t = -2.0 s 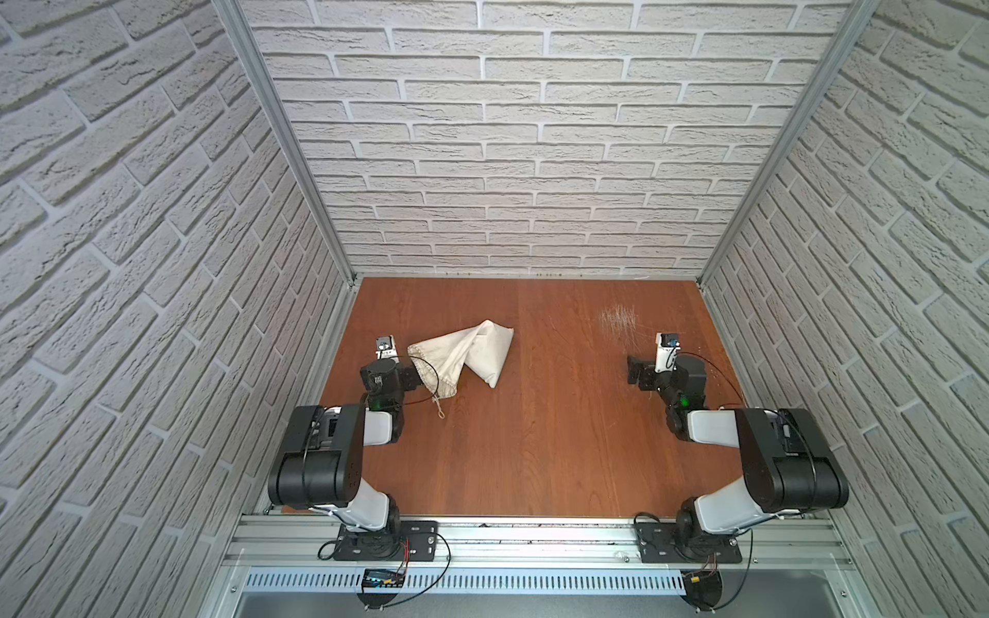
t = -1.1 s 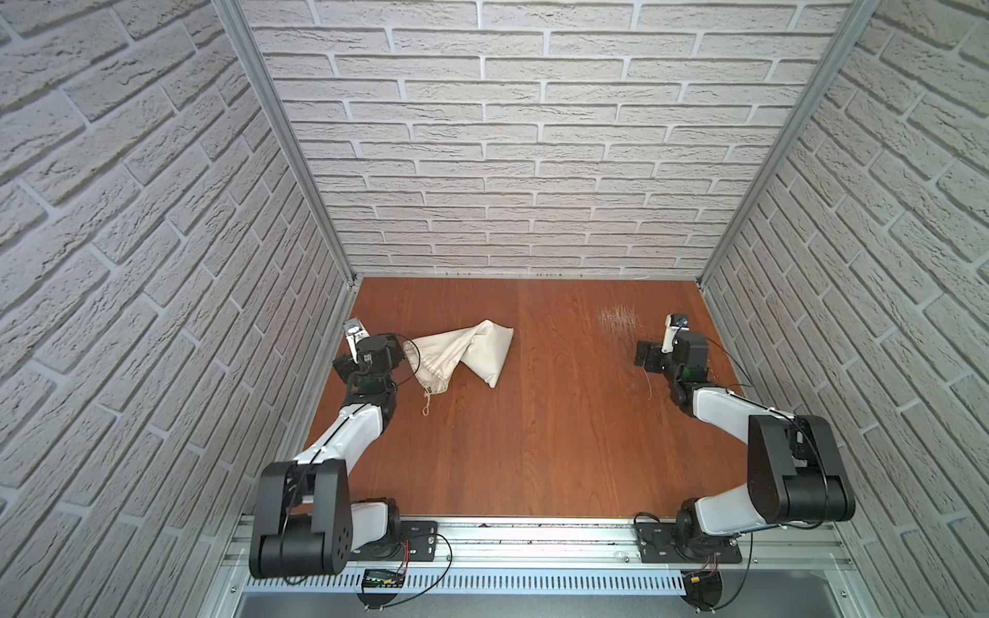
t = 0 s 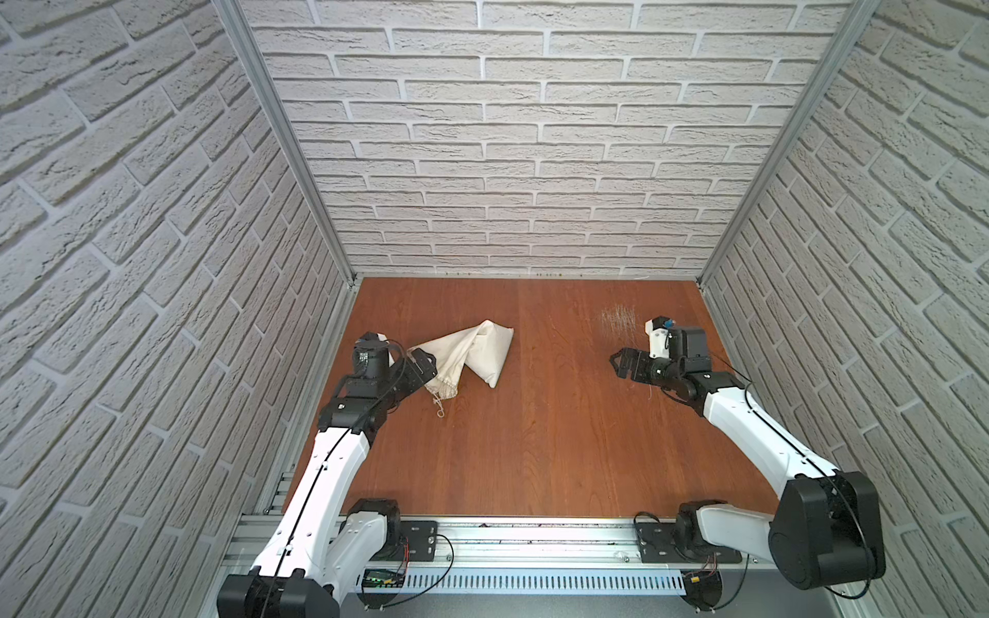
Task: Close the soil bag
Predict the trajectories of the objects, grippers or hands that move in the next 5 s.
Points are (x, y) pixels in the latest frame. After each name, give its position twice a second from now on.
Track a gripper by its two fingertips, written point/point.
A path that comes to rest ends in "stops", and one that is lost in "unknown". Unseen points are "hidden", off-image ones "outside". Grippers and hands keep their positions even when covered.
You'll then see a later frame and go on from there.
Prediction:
beige cloth drawstring bag: (465, 354) (465, 354) (465, 354) (466, 354) (469, 353) (474, 351) (482, 344) (482, 349) (499, 349) (515, 351) (533, 356)
left gripper: (437, 374)/(428, 354) (451, 380)/(447, 360) (454, 377)/(450, 360) (453, 374)/(450, 365) (453, 363)/(451, 359) (460, 345)/(458, 340) (481, 316)/(480, 312) (499, 308)/(497, 304) (520, 306)/(519, 301) (542, 307)/(540, 302) (563, 314)/(562, 309)
right gripper: (617, 374)/(610, 357) (615, 375)/(607, 357) (613, 375)/(606, 358) (613, 375)/(606, 358) (613, 375)/(605, 358) (612, 375)/(604, 358) (612, 371)/(602, 354) (614, 374)/(601, 354) (617, 379)/(600, 356) (613, 385)/(595, 361) (601, 395)/(584, 370)

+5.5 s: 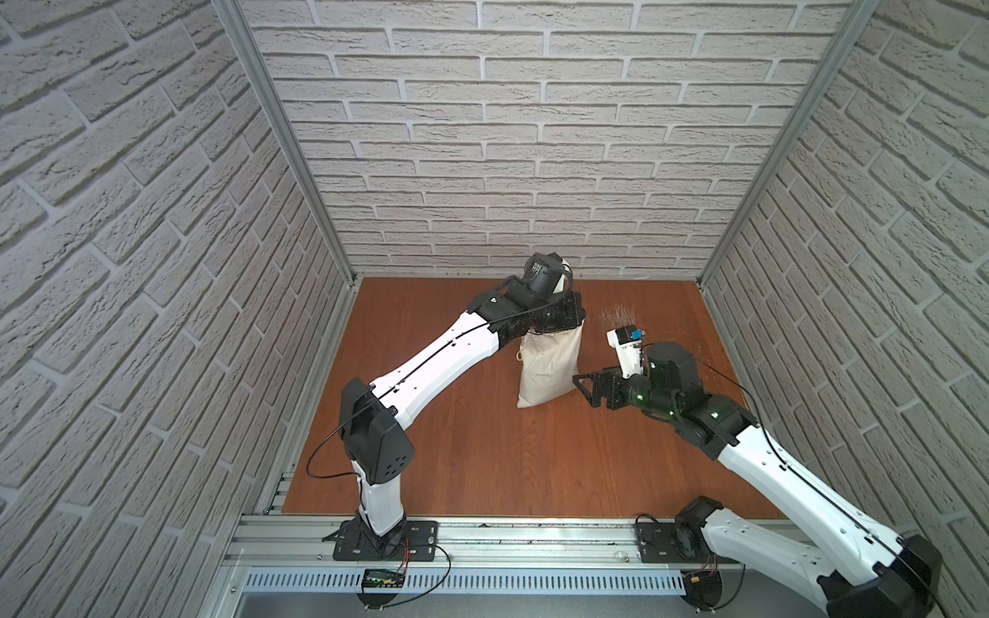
left gripper: (583, 320)/(583, 315) (579, 318)/(579, 314) (578, 318)/(578, 314) (581, 326)/(581, 320) (581, 329)/(579, 315) (541, 346)/(542, 326) (529, 342)/(529, 325) (532, 345)/(532, 332) (530, 352)/(530, 341) (531, 346)/(531, 340) (534, 343)/(534, 337)
right gripper: (590, 403)/(573, 379) (578, 382)/(562, 362) (581, 369)/(570, 354) (575, 355)/(562, 340) (578, 345)/(573, 337) (578, 351)/(575, 346) (576, 357)/(573, 352) (575, 358)/(572, 353) (575, 358)/(572, 354) (591, 353)/(579, 331) (575, 342)/(565, 328)

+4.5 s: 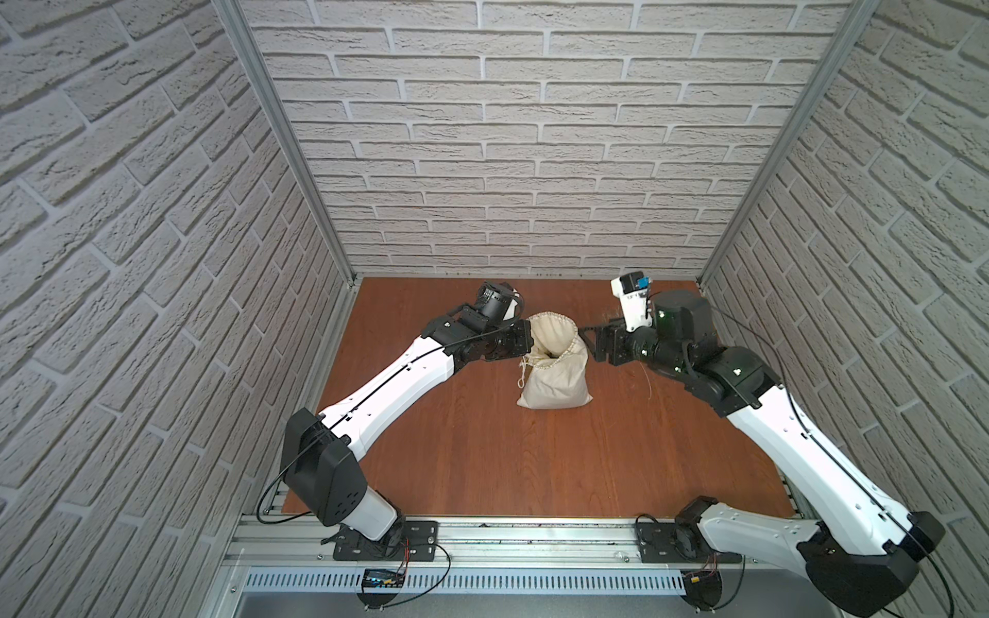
left gripper: (532, 346)/(532, 340) (535, 343)/(535, 337) (533, 339)/(533, 334) (534, 326)/(534, 322) (531, 328)/(531, 322) (534, 330)/(534, 325) (537, 330)/(537, 324) (538, 339)/(538, 334) (525, 348)/(526, 343) stops
right gripper: (592, 352)/(579, 329) (573, 341)/(564, 328) (591, 351)/(588, 345) (596, 339)/(593, 332) (586, 346)/(578, 332) (578, 345)/(565, 330) (582, 346)/(575, 336) (585, 348)/(582, 341) (585, 345)/(582, 339) stops

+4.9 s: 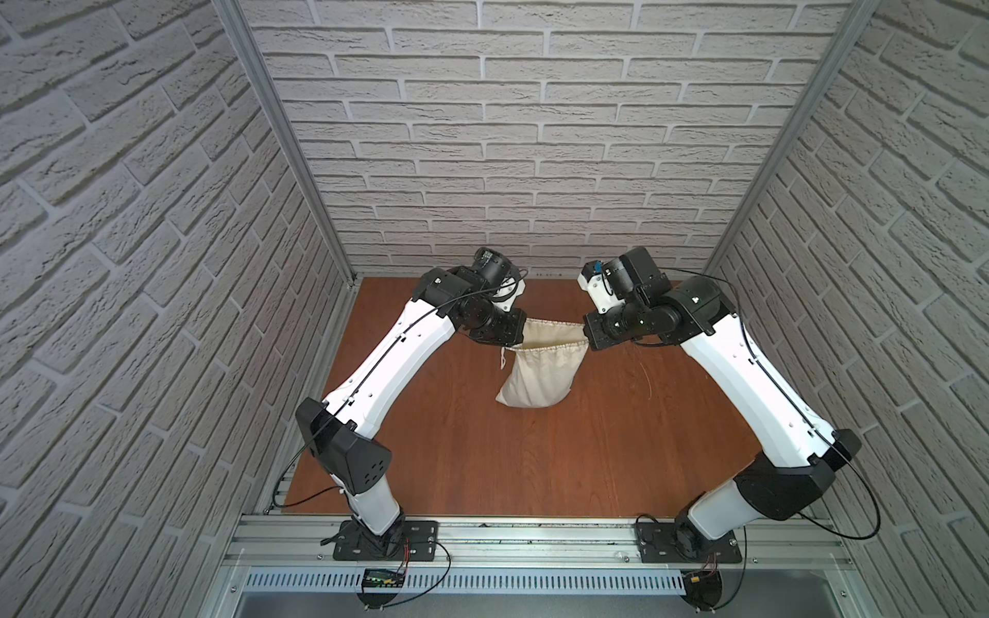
left gripper: (519, 343)/(522, 338) (520, 338)/(527, 327) (501, 361)/(516, 341) (488, 383)/(508, 356) (489, 384)/(507, 360) (491, 368)/(502, 352) (492, 347)/(496, 342) (489, 330)/(492, 324) (485, 322)/(489, 316) (489, 321)/(492, 316) (493, 317)/(496, 312)
right gripper: (587, 340)/(584, 334) (581, 336)/(578, 330) (576, 331)/(573, 325) (574, 327)/(571, 321) (576, 328)/(573, 321) (576, 330)/(573, 324) (578, 330)/(575, 324) (578, 326)/(575, 320) (579, 322)/(576, 315) (579, 321)/(568, 309) (535, 326)/(539, 309)

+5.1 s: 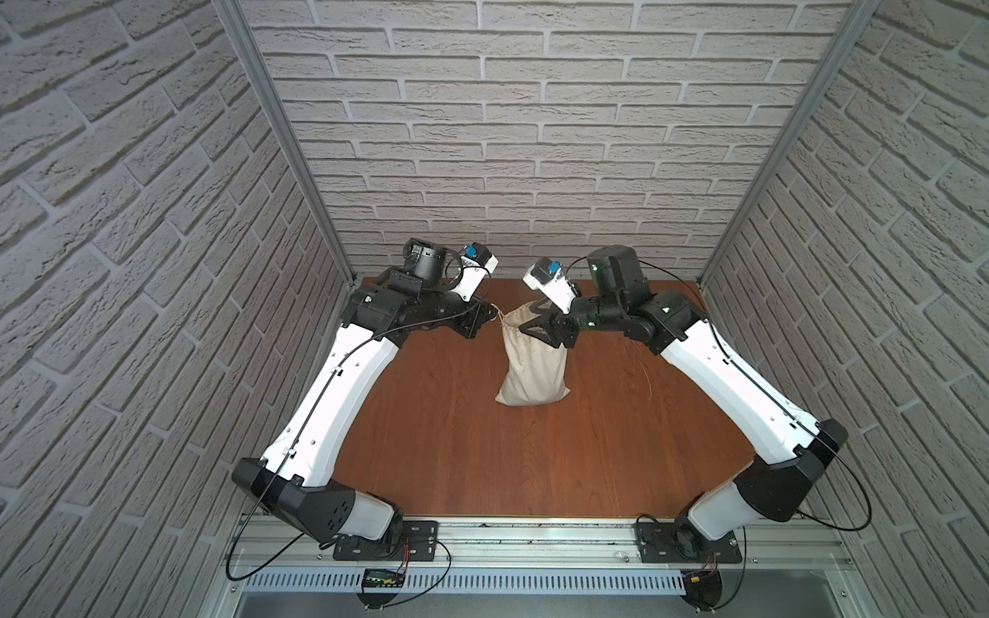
beige cloth drawstring bag: (533, 355) (533, 355) (527, 355) (513, 354) stops
left gripper: (494, 315)/(498, 311) (496, 315)/(499, 311) (496, 301)/(499, 297) (496, 298)/(499, 294) (496, 298)/(499, 294) (496, 298)/(499, 294) (493, 294)/(497, 290) (492, 294)/(495, 289) (491, 292)/(494, 287) stops
right gripper: (519, 328)/(530, 309) (502, 321)/(515, 309) (496, 323)/(508, 309) (493, 317)/(504, 303) (489, 311)/(501, 297) (485, 304)/(498, 292) (483, 302)/(494, 291) (482, 301)/(492, 292) (484, 303)/(490, 297) stops

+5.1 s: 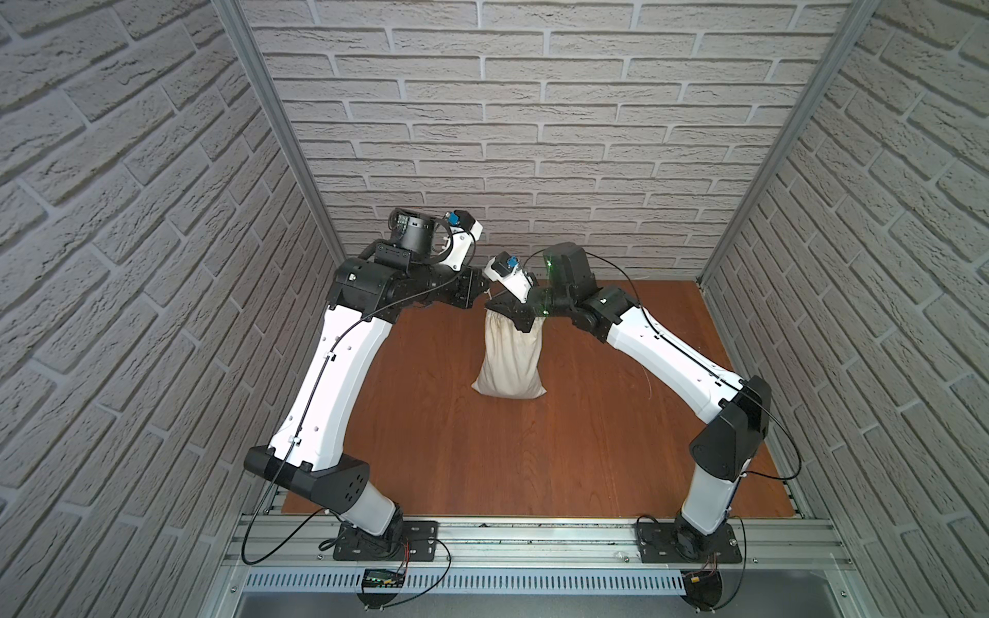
left gripper: (485, 287)/(488, 283) (478, 282)/(482, 277) (474, 278)/(477, 273) (468, 275)/(471, 270) (465, 274)/(468, 269) (464, 273)/(466, 268) (462, 266)/(464, 261) (459, 263)/(460, 258) (456, 264)/(457, 260) (452, 275)/(454, 271) (448, 286)/(450, 281)
right gripper: (485, 307)/(490, 301) (487, 307)/(491, 301) (486, 306)/(491, 300) (481, 305)/(485, 298) (483, 307)/(488, 301) (486, 310)/(493, 304) (490, 307)/(496, 301) (491, 307)/(498, 301) (493, 309)/(499, 303) (498, 313)/(503, 307) (505, 315)/(510, 309)

